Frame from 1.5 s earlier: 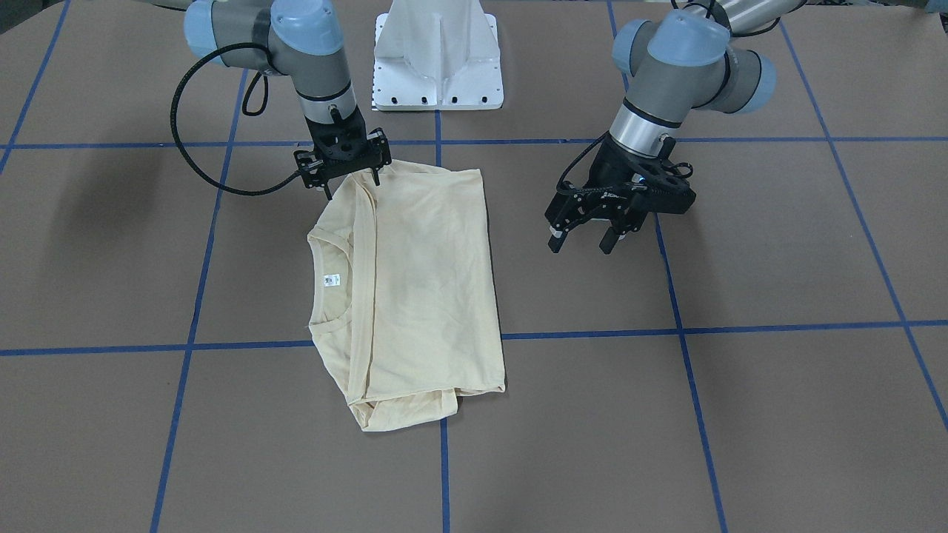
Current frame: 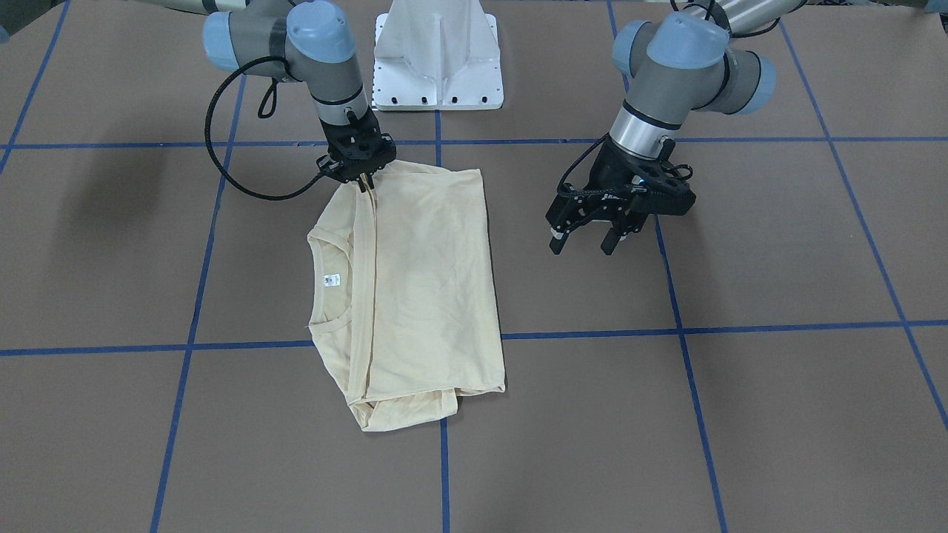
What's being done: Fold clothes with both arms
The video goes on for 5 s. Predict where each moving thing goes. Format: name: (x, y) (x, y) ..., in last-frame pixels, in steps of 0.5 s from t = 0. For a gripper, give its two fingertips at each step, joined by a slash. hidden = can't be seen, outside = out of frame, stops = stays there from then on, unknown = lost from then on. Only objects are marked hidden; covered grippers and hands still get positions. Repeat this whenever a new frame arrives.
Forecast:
robot's right gripper: (370, 187)/(362, 191) (364, 189)/(363, 189) (352, 190)/(351, 190) (339, 187)/(339, 187) (333, 191)/(332, 191) (323, 193)/(322, 193) (325, 188)/(312, 191) (325, 175)/(301, 181) (365, 191)/(317, 203) (369, 216)/(320, 227) (359, 226)/(310, 235)

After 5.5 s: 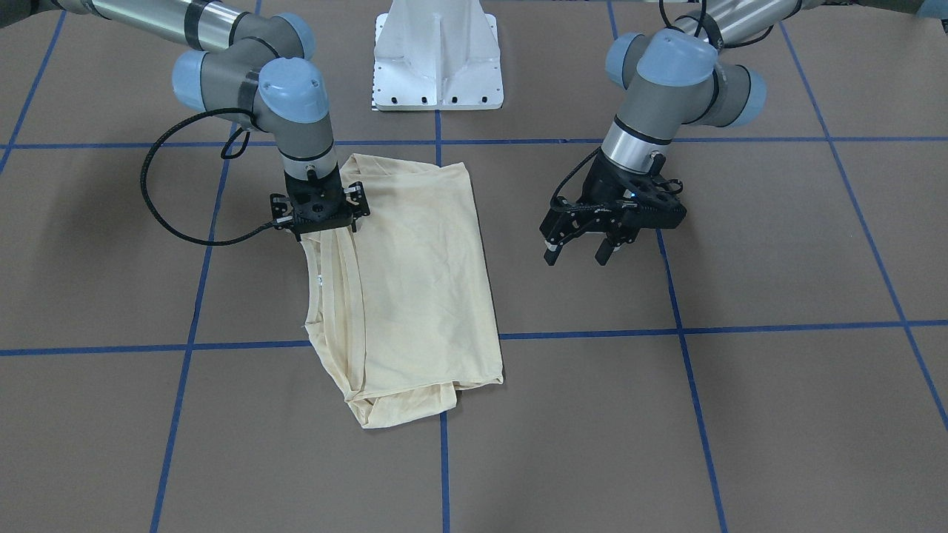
robot's left gripper: (597, 263)/(550, 262) (595, 263)/(548, 262) (595, 263)/(548, 263) (595, 264)/(548, 264) (595, 265)/(548, 264) (594, 264)/(546, 264) (590, 262)/(543, 260) (582, 251)/(534, 246) stops
robot's right gripper: (350, 231)/(300, 239) (342, 232)/(292, 240) (338, 233)/(288, 240) (324, 237)/(274, 244) (309, 235)/(258, 242) (293, 236)/(241, 244) (337, 238)/(284, 251) (340, 254)/(290, 268) (342, 269)/(292, 283) (331, 275)/(280, 290) (317, 280)/(265, 295)

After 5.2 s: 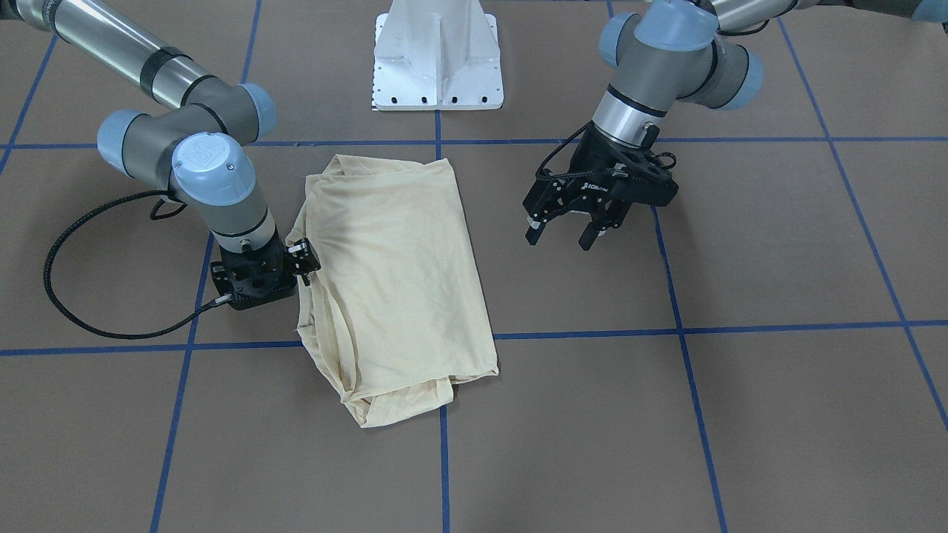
robot's right gripper: (303, 283)/(251, 298) (314, 288)/(260, 305) (347, 302)/(293, 320) (346, 306)/(294, 323) (344, 310)/(292, 327) (337, 314)/(285, 332) (315, 327)/(261, 345) (313, 337)/(257, 355) (344, 353)/(288, 375) (342, 369)/(287, 392) (326, 374)/(270, 396)

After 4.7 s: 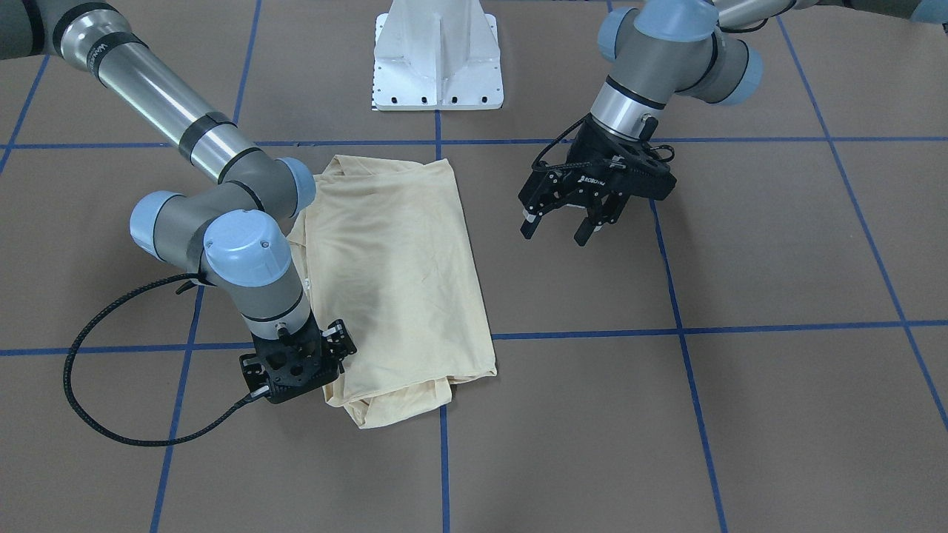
robot's left gripper: (576, 243)/(527, 236) (573, 243)/(523, 235) (570, 242)/(520, 233) (524, 203)/(477, 192) (483, 160)/(441, 154) (468, 156)/(430, 156) (456, 167)/(418, 170) (455, 170)/(419, 174) stops
robot's right gripper: (338, 370)/(282, 393) (318, 378)/(261, 399) (311, 380)/(253, 401) (294, 343)/(234, 362) (260, 288)/(200, 303) (245, 268)/(187, 280) stops

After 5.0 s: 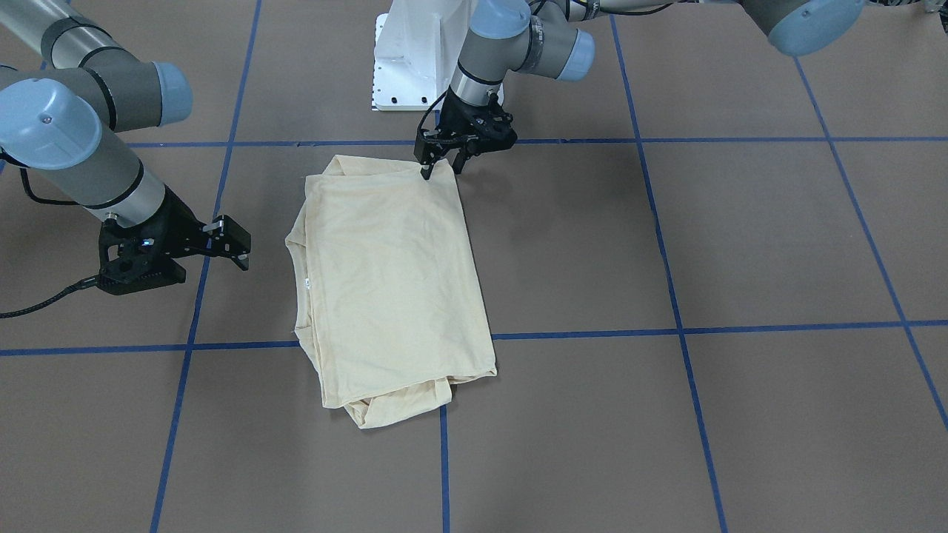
robot's left gripper: (455, 172)/(426, 176) (455, 172)/(427, 177) (446, 173)/(433, 176) (437, 171)/(436, 171) stops
robot's right gripper: (244, 266)/(187, 278) (245, 267)/(187, 278) (245, 267)/(187, 278) (243, 267)/(186, 278) (273, 251)/(219, 254) (311, 224)/(264, 216) (331, 198)/(290, 182) (342, 194)/(305, 175) (344, 189)/(308, 170) stops

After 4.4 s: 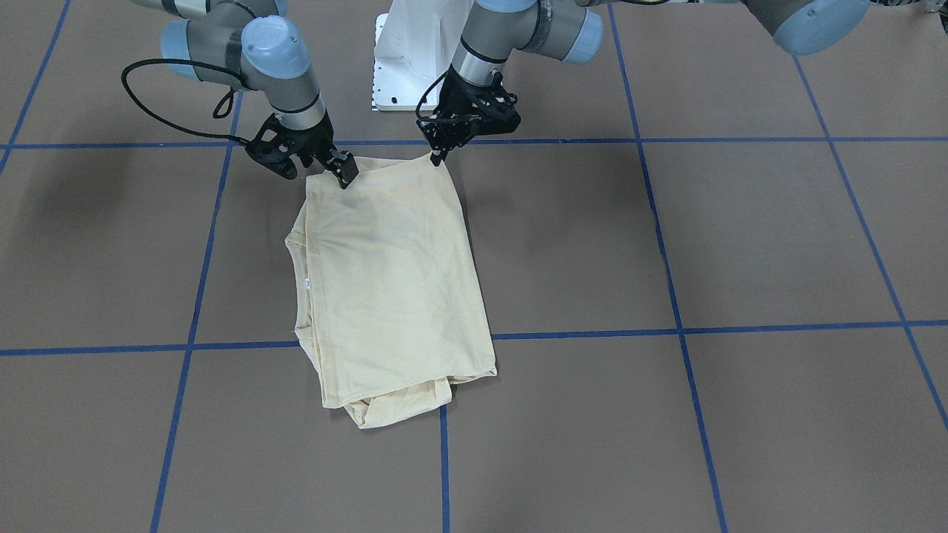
cream T-shirt: (391, 287) (391, 287) (390, 287) (390, 287) (390, 286) (391, 285) (391, 284) (393, 269) (396, 253) (400, 253) (405, 271)
robot's left gripper: (437, 164)/(436, 164) (437, 164)/(436, 164) (437, 164)/(437, 164) (438, 164)/(437, 164) (437, 164)/(437, 165) (437, 164)/(437, 164) (436, 157)/(435, 158) (437, 131)/(437, 131) (440, 123)/(439, 123) (458, 145)/(458, 145) (492, 191)/(491, 191)
robot's right gripper: (345, 186)/(309, 166) (341, 186)/(313, 170) (338, 186)/(315, 173) (336, 186)/(316, 175) (333, 184)/(321, 177) (330, 179)/(329, 179) (333, 174)/(332, 174) (336, 152)/(335, 151) (341, 137)/(340, 136) (343, 164)/(343, 163) (335, 215)/(334, 215)

